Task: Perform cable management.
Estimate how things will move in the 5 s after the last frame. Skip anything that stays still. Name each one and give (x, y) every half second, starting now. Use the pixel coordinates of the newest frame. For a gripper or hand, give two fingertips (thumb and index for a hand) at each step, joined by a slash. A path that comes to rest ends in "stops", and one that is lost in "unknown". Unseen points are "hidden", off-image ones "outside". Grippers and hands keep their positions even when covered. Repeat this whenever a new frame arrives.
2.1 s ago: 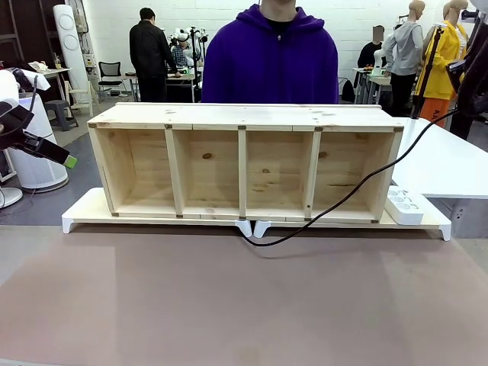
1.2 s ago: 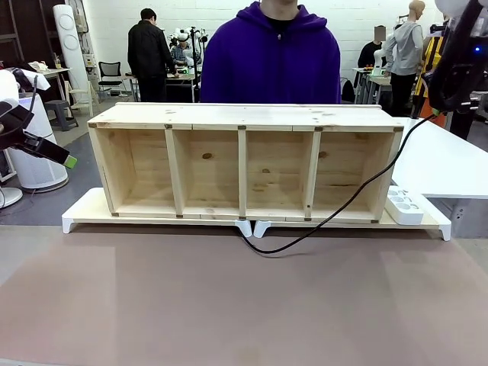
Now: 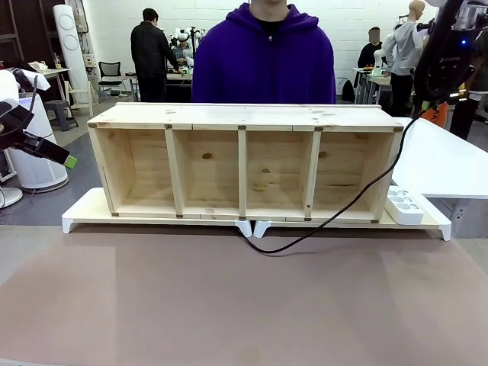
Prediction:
black power cable with plug: (358, 196) (358, 196) (358, 197) (359, 197) (360, 196) (361, 194) (362, 194) (366, 196) (370, 198) stops
human hand: outside outside outside (411, 118)/(407, 127) (417, 116)/(409, 123) (423, 115)/(410, 119) (429, 115)/(413, 119) (433, 124)/(418, 128) (444, 135)/(431, 137) (459, 146)/(447, 152) (467, 158)/(459, 169)
robot's right gripper: (431, 108)/(426, 108) (430, 106)/(425, 107) (430, 106)/(425, 107) (430, 106)/(425, 107) (430, 106)/(425, 107) (435, 106)/(421, 107) (447, 104)/(414, 106) stops

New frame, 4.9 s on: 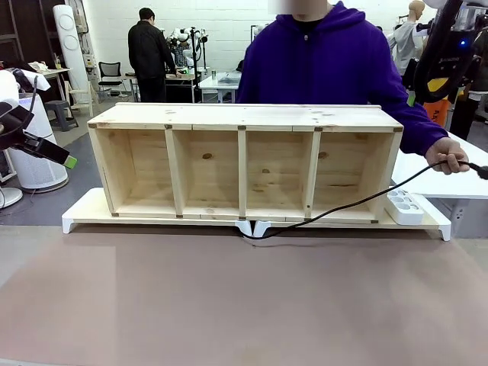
black power cable with plug: (371, 198) (379, 211) (377, 237) (369, 259) (375, 265) (391, 265) stops
human hand: (464, 159)/(454, 169) (480, 153)/(476, 169) outside outside outside (411, 171)/(412, 181) (395, 184)/(406, 193) (393, 189)/(403, 199) (395, 189)/(404, 200) (397, 190)/(406, 200) (399, 191)/(411, 197)

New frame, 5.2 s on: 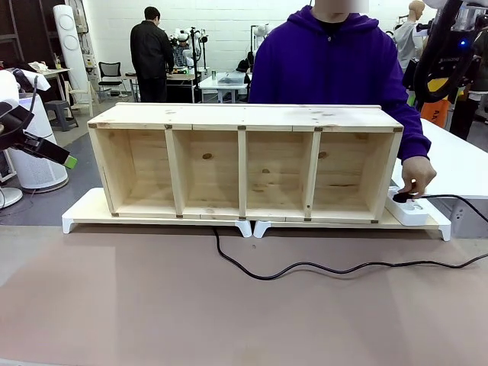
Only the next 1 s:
human hand: (400, 191)/(413, 196) (402, 196)/(412, 194) (401, 175)/(409, 171)

